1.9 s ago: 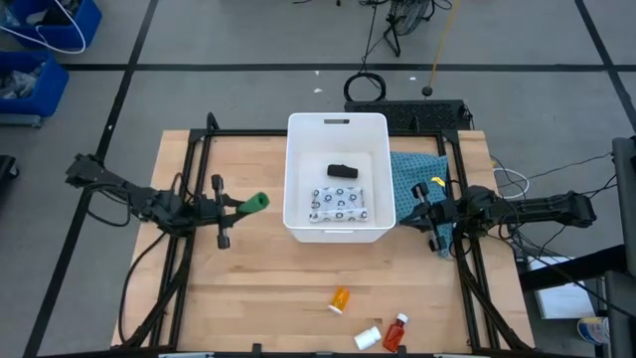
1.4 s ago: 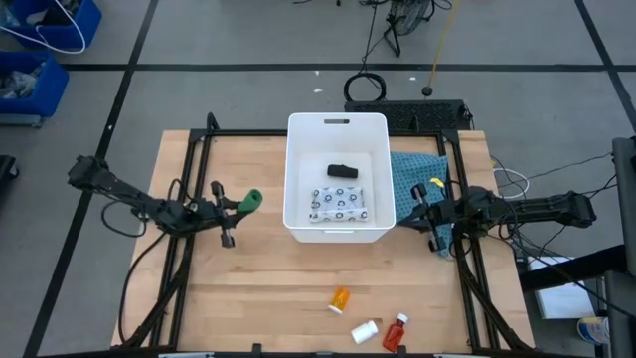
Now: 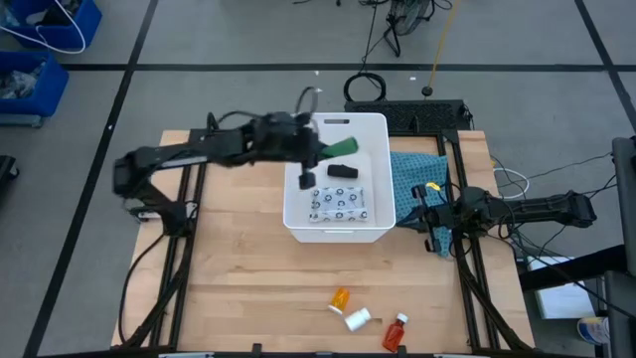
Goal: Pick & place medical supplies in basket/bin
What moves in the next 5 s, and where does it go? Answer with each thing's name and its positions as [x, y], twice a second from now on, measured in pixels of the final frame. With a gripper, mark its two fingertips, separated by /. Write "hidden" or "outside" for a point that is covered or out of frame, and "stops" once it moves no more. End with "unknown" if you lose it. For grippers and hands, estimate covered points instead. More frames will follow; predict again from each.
green bandage roll: [339, 148] [348, 169] [344, 174] [347, 172] [352, 175] [350, 182] stops
robot's left gripper: [333, 150]/[334, 154] [341, 168]/[341, 172] [334, 178]/[334, 182] [335, 176]/[335, 179] [350, 173]/[350, 176] [341, 184]/[341, 187] [341, 185]/[342, 192] [347, 168]/[346, 187] [302, 174]/[302, 176] [280, 191]/[280, 192] [275, 203]/[275, 203]

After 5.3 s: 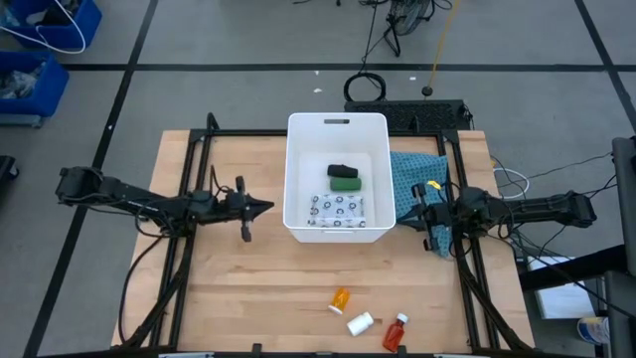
robot's right gripper: [395, 222]/[395, 222] [402, 224]/[402, 224] [411, 219]/[411, 219] [386, 268]/[385, 263] [397, 329]/[389, 314] [407, 347]/[395, 330] [401, 353]/[387, 335] [397, 356]/[382, 339] [396, 351]/[383, 333] [402, 349]/[387, 334] [400, 345]/[385, 331]

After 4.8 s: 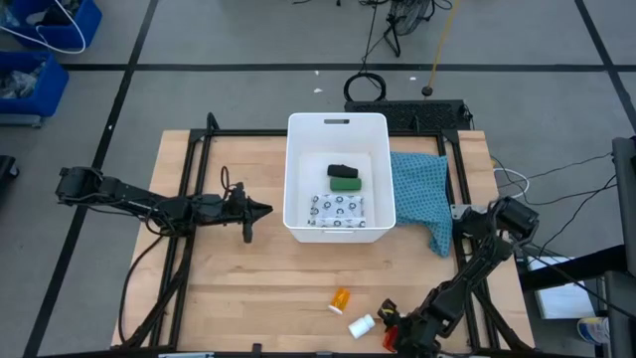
red medicine bottle with white cap: [395, 333] [392, 331] [384, 321] [384, 300] [397, 263] [386, 199] [360, 154] [334, 159] [325, 173] [324, 178] [328, 178]
robot's right gripper: [401, 347]/[386, 333] [395, 343]/[383, 330] [385, 330]/[377, 320] [386, 308]/[379, 296] [398, 266]/[394, 254] [394, 215]/[395, 202] [352, 148]/[352, 137] [326, 163]/[324, 154] [321, 176]/[318, 168] [323, 183]/[320, 175] [325, 181]/[322, 171]

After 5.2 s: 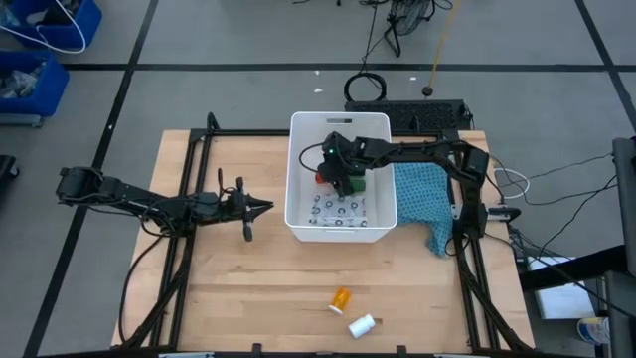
robot's left gripper: [273, 203]/[274, 206] [273, 203]/[274, 206] [273, 204]/[274, 206] [273, 203]/[274, 206] [274, 209]/[274, 211] [274, 210]/[274, 213] [290, 229]/[290, 230] [332, 267]/[332, 268] [349, 287]/[350, 290] [336, 286]/[351, 306] [336, 289]/[351, 309]
robot's right gripper: [326, 180]/[322, 167] [330, 163]/[328, 148] [380, 170]/[380, 170] [393, 193]/[393, 193] [395, 200]/[395, 200] [396, 205]/[396, 205] [397, 203]/[397, 203] stops

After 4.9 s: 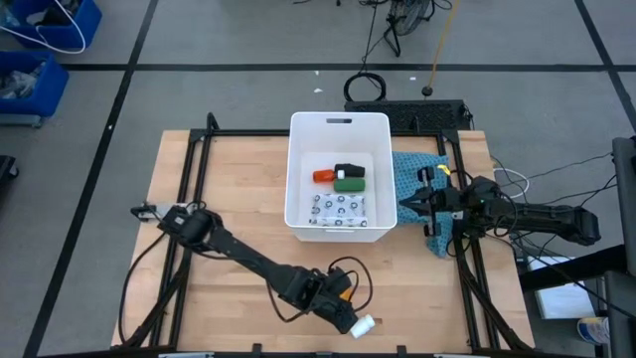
orange pill bottle: [339, 300] hidden hidden hidden [293, 266] [274, 222] [254, 179] [258, 156] [329, 149] [342, 179] [340, 186]
robot's left gripper: [336, 291]/[351, 310] [333, 292]/[348, 311] [334, 295]/[344, 309] [337, 300]/[342, 309] [300, 256]/[304, 270] [277, 189]/[280, 202] [259, 172]/[263, 184] [262, 153]/[266, 163] [332, 144]/[333, 155] [346, 180]/[345, 188] [338, 185]/[338, 193]

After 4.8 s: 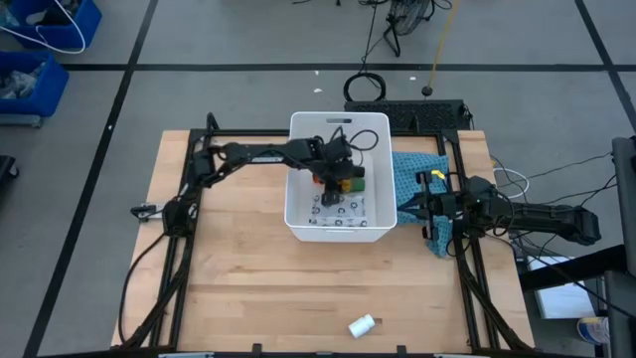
robot's left gripper: [343, 182]/[342, 191] [338, 186]/[338, 195] [346, 167]/[345, 189] [323, 147]/[322, 164] [286, 178]/[286, 178] [272, 197]/[272, 197] [270, 201]/[270, 201] [269, 196]/[269, 197] [266, 187]/[267, 189] stops
robot's right gripper: [399, 208]/[399, 208] [399, 207]/[399, 207] [399, 207]/[399, 207] [398, 208]/[398, 208] [398, 208]/[398, 208] [397, 209]/[397, 209] [396, 209]/[396, 209] [402, 219]/[402, 219] [389, 276]/[389, 276] [384, 323]/[377, 306] [375, 338]/[365, 320]

